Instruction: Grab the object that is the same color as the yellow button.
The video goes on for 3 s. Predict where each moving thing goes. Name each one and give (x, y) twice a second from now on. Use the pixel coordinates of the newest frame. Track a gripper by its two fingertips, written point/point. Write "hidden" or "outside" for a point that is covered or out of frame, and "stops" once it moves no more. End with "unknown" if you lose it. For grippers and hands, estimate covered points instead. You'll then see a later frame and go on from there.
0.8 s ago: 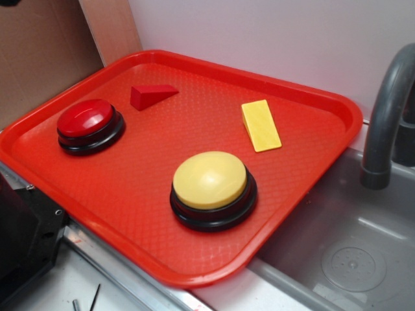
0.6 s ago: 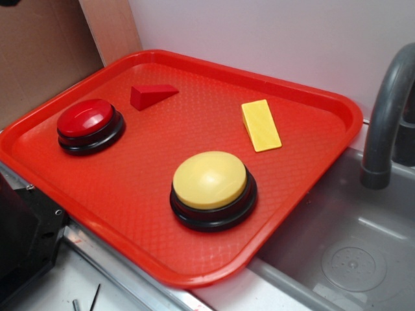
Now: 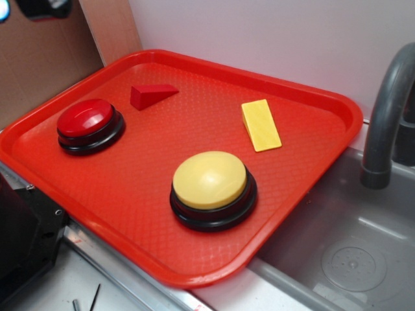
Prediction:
robot's right gripper: (5, 18)/(55, 14) (104, 43)/(163, 25) (195, 75)/(251, 57) (232, 98)/(283, 83) (236, 118)/(285, 106) (244, 126)/(281, 117) (246, 127)/(282, 119)

